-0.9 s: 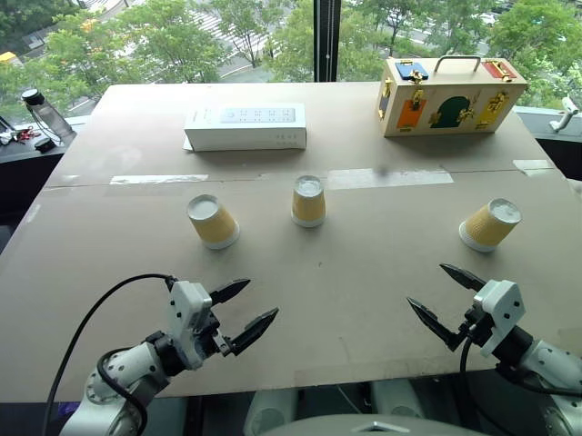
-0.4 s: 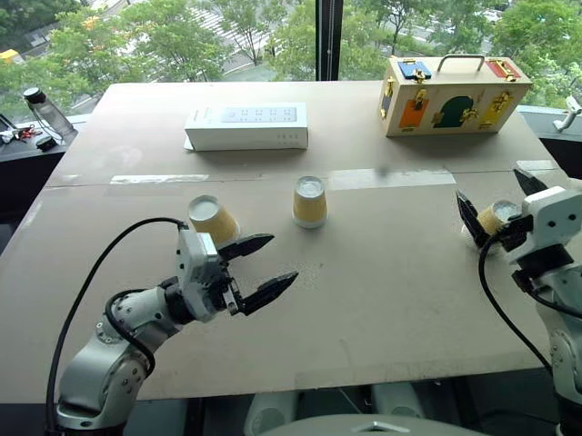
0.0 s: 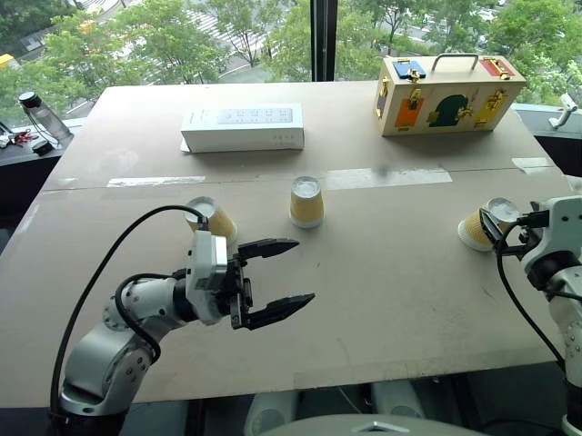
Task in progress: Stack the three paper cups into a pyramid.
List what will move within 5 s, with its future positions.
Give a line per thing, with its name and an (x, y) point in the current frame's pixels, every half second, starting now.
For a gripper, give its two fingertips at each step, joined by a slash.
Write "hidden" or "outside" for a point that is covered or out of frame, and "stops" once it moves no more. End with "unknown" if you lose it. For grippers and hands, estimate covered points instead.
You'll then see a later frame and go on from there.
yellow ribbed paper cup: (489, 225) (485, 221) (418, 217) (379, 229) (373, 234) stops
yellow ribbed paper cup: (308, 203) (308, 203) (308, 203) (308, 203) (308, 203) (312, 208) (321, 221) (330, 234) (332, 238) stops
left gripper: (299, 243)/(316, 294) (296, 246)/(313, 296) (275, 254)/(294, 298) (261, 260)/(281, 301) (274, 216)/(300, 244) (296, 194)/(321, 215) (311, 205)/(331, 226) (327, 216)/(341, 236) (325, 210)/(342, 236) (251, 220)/(277, 240) (196, 216)/(230, 225)
right gripper: (479, 208)/(531, 201) (475, 206)/(508, 199) (407, 210)/(432, 192) (368, 226)/(388, 203) (381, 244)/(406, 204) (397, 264)/(426, 216) (404, 279)/(434, 233) (410, 295)/(442, 249) (411, 301)/(442, 253) (392, 299)/(415, 242) (382, 307)/(396, 245)

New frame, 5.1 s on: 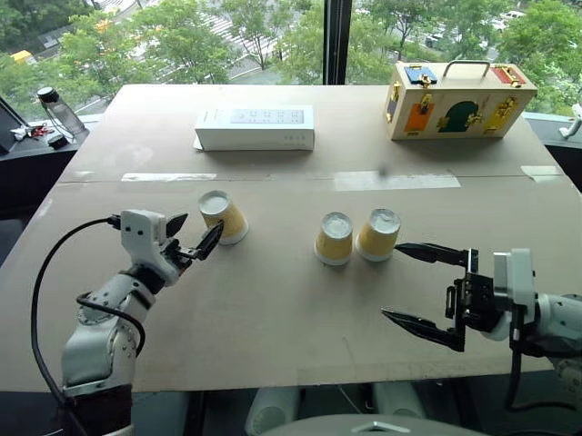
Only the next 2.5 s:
yellow ribbed paper cup: (214, 223) (219, 215) (301, 199) (357, 198) (367, 201) (366, 201)
left gripper: (188, 213)/(224, 221) (207, 208)/(231, 215) (294, 190)/(310, 206) (354, 188)/(364, 208) (366, 191)/(376, 211) (351, 179)/(369, 208)
right gripper: (381, 310)/(394, 246) (382, 308)/(397, 246) (406, 307)/(430, 255) (425, 307)/(455, 260) (426, 311)/(459, 263) (432, 304)/(466, 258)

